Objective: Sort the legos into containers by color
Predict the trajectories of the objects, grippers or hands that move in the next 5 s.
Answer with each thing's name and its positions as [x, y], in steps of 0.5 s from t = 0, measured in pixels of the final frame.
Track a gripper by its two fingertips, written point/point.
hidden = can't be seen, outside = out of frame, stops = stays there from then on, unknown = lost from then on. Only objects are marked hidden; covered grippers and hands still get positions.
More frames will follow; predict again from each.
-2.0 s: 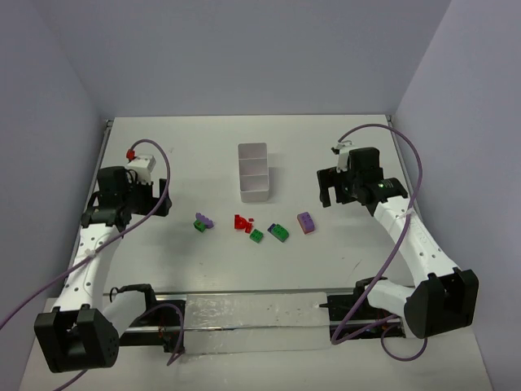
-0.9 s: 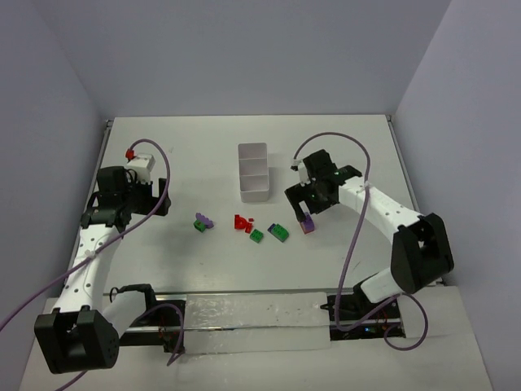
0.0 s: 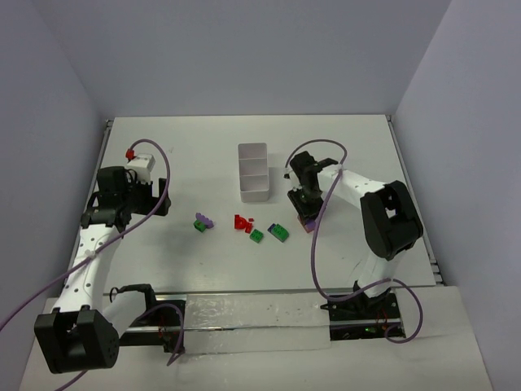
rounded purple lego: [307, 222] [300, 205] [263, 200] [250, 203] [247, 207] [246, 208] [246, 210] [246, 212] [248, 214] [259, 206] [266, 170]
long red lego: [307, 223] [297, 208] [259, 204] [246, 208] [242, 211] [242, 212] [242, 214] [242, 215] [243, 217] [229, 213] [215, 197]
robot's left gripper: [143, 198]/[170, 202] [156, 194]/[180, 201] [203, 180]/[213, 193] [227, 192]/[232, 206] [236, 192]/[237, 206] [240, 196]/[239, 206] [240, 201]/[239, 206] [240, 206]/[239, 212] [242, 208]/[241, 212] [229, 206]/[229, 210] [210, 192]/[213, 196]
robot's right gripper: [304, 224]/[312, 220] [297, 209]/[304, 204] [263, 204]/[266, 198] [249, 208]/[250, 203] [246, 211]/[247, 205] [245, 211]/[246, 206] [245, 211]/[246, 204] [245, 212]/[247, 203] [245, 212]/[246, 207] [254, 205]/[256, 199] [263, 171]/[271, 168]

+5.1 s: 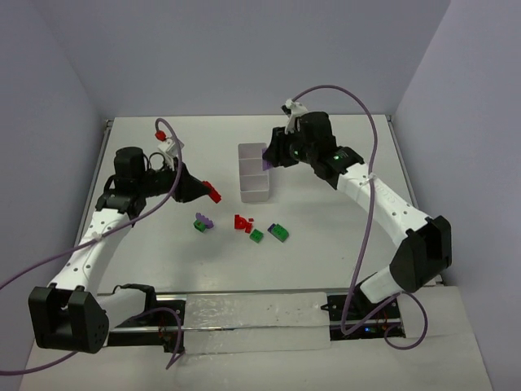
long red lego: [212, 192] [207, 182] [210, 181] [212, 179] [215, 177] [230, 169] [247, 169] hidden hidden [252, 173] [252, 173]
robot's left gripper: [206, 185]/[211, 189] [198, 177]/[205, 178] [203, 174]/[210, 175] [205, 175]/[212, 175] [205, 173]/[213, 172] [225, 161]/[233, 161] [241, 161]/[250, 161] [243, 159]/[253, 159] [239, 162]/[259, 162] [220, 174]/[232, 189] [233, 212]/[234, 229]
robot's right gripper: [264, 156]/[273, 153] [253, 140]/[263, 138] [251, 142]/[261, 140] [249, 145]/[259, 143] [243, 151]/[263, 148] [249, 123]/[277, 123] [290, 143]/[318, 144] [291, 150]/[318, 150] [290, 151]/[318, 151] [292, 160]/[318, 156] [296, 164]/[322, 160]

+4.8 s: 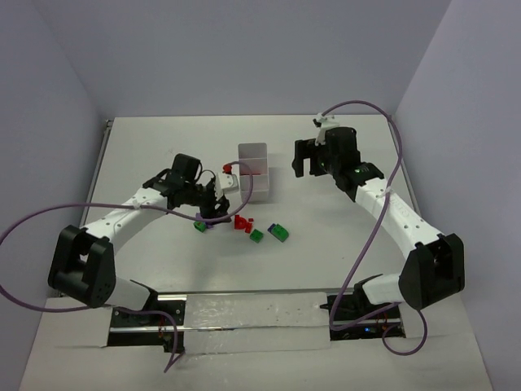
chunky curved red lego: [240, 222] [240, 222] [240, 222] hidden hidden [252, 178] [252, 172] stops
robot's left gripper: [228, 204]/[232, 221] [239, 217]/[239, 235] [239, 219]/[239, 236] [240, 219]/[240, 229] [243, 208]/[243, 217] [252, 170]/[252, 179] [250, 170]/[250, 178] [251, 168]/[251, 177] [251, 162]/[252, 173] [251, 155]/[254, 170] [222, 133]/[232, 146]
robot's right gripper: [294, 164]/[320, 159] [296, 166]/[322, 161] [298, 169]/[323, 164] [299, 170]/[324, 166] [299, 170]/[324, 166] [298, 171]/[323, 167] [300, 170]/[325, 167] [300, 171]/[324, 167] [299, 172]/[323, 169] [298, 174]/[322, 170] [269, 198]/[287, 187]

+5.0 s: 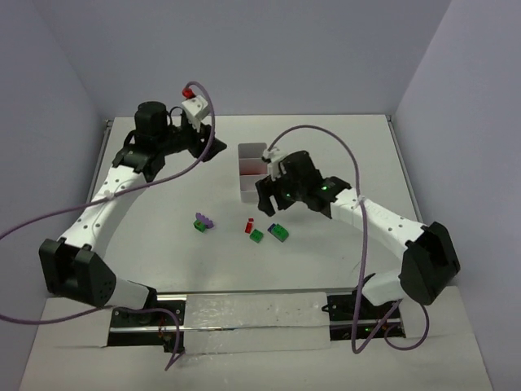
robot's left gripper: [216, 134]/[227, 146] [191, 146]/[208, 156] [191, 152]/[208, 161] [190, 151]/[207, 161] [190, 151]/[208, 161] [194, 150]/[216, 162] [192, 148]/[212, 158] [191, 149]/[211, 158] [191, 149]/[211, 157] [181, 146]/[204, 152] [178, 147]/[201, 152]
robot's right gripper: [260, 206]/[277, 194] [242, 225]/[260, 221] [240, 227]/[256, 225] [246, 225]/[256, 224] [246, 220]/[251, 219] [253, 170]/[257, 167] [254, 168]/[257, 164] [252, 170]/[255, 164] [249, 170]/[259, 158] [241, 198]/[255, 194] [249, 222]/[260, 220]

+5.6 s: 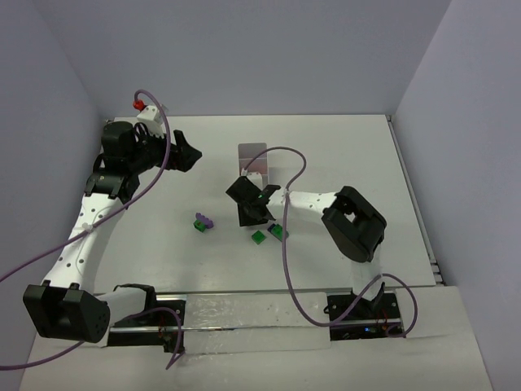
robot's left gripper: [177, 147]/[201, 152] [177, 147]/[200, 153] [177, 148]/[200, 154] [177, 150]/[200, 156] [178, 146]/[201, 152] [178, 145]/[201, 150] [178, 154]/[201, 160] [176, 159]/[199, 165] [178, 175]/[197, 186] [189, 197]/[199, 219] [200, 206]/[193, 230]
robot's right gripper: [245, 222]/[256, 221] [246, 220]/[254, 219] [250, 217]/[254, 216] [248, 206]/[252, 206] [254, 167]/[258, 167] [257, 163]/[262, 162] [256, 164]/[261, 164] [252, 169]/[263, 168] [237, 182]/[257, 171] [251, 194]/[272, 183] [259, 193]/[280, 184]

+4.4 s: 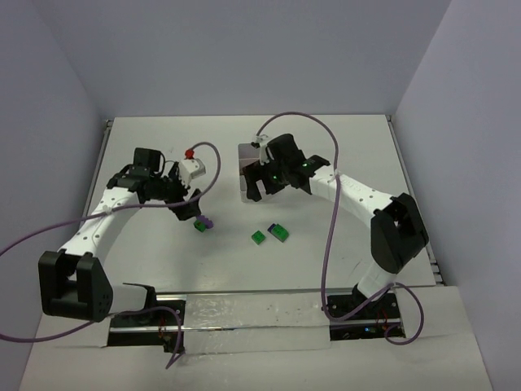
purple plate and green brick stack: [203, 222] [203, 222] [203, 222] [204, 222] hidden hidden hidden hidden hidden hidden [254, 183]
robot's left gripper: [188, 195]/[200, 213] [199, 206]/[193, 230] [206, 207]/[199, 228] [208, 215]/[202, 229] [208, 217]/[203, 228] [231, 220]/[225, 233] [239, 213]/[234, 227] [241, 212]/[236, 226] [241, 212]/[236, 226] [244, 202]/[237, 231] [222, 174]/[231, 195]
robot's right gripper: [248, 196]/[269, 185] [259, 192]/[280, 184] [259, 193]/[278, 186] [257, 194]/[275, 188] [254, 201]/[270, 198] [236, 217]/[247, 215] [235, 225]/[245, 225] [236, 221]/[240, 223] [238, 216]/[242, 218] [240, 215]/[243, 217] [260, 169]/[263, 169]

